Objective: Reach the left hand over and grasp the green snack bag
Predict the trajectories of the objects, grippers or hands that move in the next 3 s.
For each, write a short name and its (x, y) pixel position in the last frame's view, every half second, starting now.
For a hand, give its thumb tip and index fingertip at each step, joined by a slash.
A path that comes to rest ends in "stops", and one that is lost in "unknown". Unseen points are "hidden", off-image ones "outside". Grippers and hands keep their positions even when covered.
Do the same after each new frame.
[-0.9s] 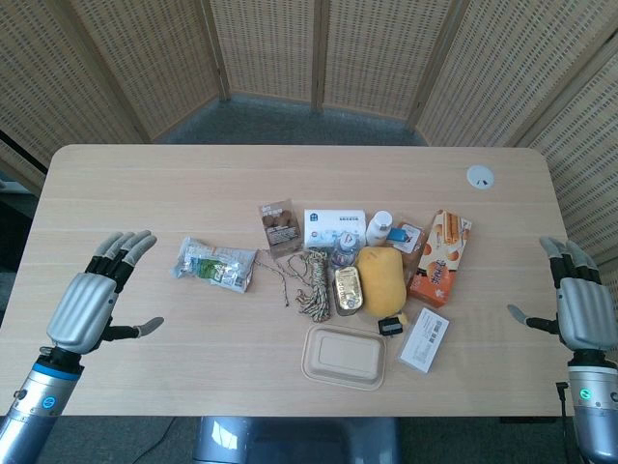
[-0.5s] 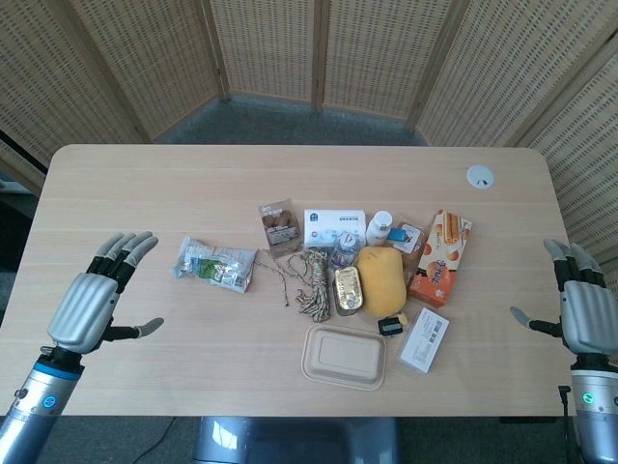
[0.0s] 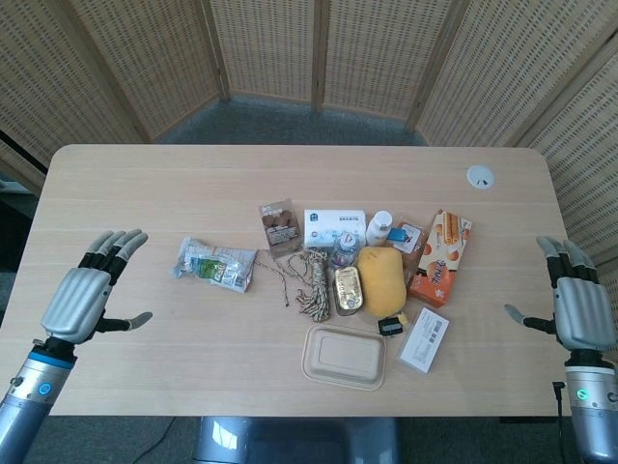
green snack bag: (215, 264) (215, 264) (215, 264) (217, 265) (217, 274) (207, 260) (178, 232)
left hand: (152, 314)/(147, 236) (160, 302)/(164, 235) (191, 296)/(201, 236) (206, 291)/(220, 234) (212, 281)/(217, 251) (201, 268)/(207, 234) (170, 244)/(169, 202)
right hand: (505, 304)/(539, 237) (509, 309)/(544, 242) (523, 310)/(562, 244) (534, 311)/(578, 246) (536, 308)/(582, 242) (530, 310)/(575, 244) (523, 316)/(566, 251)

